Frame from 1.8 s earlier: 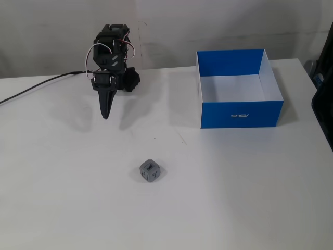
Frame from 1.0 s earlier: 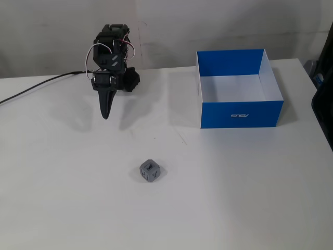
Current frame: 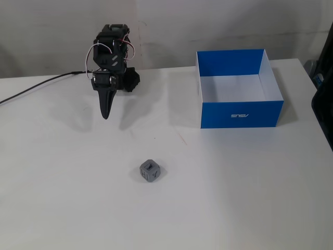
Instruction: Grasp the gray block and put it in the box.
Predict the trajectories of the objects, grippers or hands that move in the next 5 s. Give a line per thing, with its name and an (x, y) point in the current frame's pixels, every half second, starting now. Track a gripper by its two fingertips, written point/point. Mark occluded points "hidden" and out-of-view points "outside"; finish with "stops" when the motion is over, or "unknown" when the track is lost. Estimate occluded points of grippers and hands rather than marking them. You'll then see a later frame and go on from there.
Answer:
black robot gripper: (106, 117)/(106, 119) (106, 117)/(106, 119) (108, 117)/(108, 119) (113, 117)/(114, 118) (112, 122)/(112, 123) (118, 135)/(119, 137) (125, 146)/(127, 149) (130, 150)/(139, 159) (134, 155)/(148, 169) (136, 163)/(151, 179) (142, 166)/(157, 180)

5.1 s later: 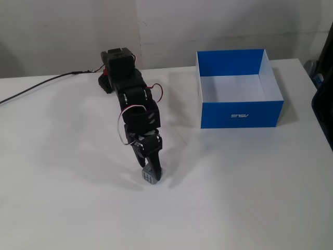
gray block: (152, 173) (153, 173) (153, 173) (150, 171) (147, 169) (146, 157) (175, 120) (200, 88) (208, 75) (217, 69) (230, 90)
black robot gripper: (143, 166)/(159, 180) (145, 166)/(160, 179) (145, 167)/(160, 181) (145, 166)/(157, 178) (145, 166)/(156, 177) (144, 155)/(155, 166) (170, 116)/(186, 127) (193, 87)/(211, 93) (201, 77)/(218, 78) (210, 72)/(226, 70) (220, 71)/(246, 60)

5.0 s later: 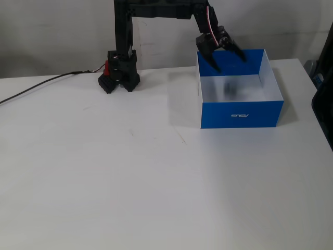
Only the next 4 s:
black robot gripper: (220, 71)/(246, 60) (217, 77)/(225, 73) (186, 93)/(189, 92) (133, 116)/(134, 117) (117, 121)/(117, 123) (117, 121)/(117, 122) (120, 117)/(120, 119) stops

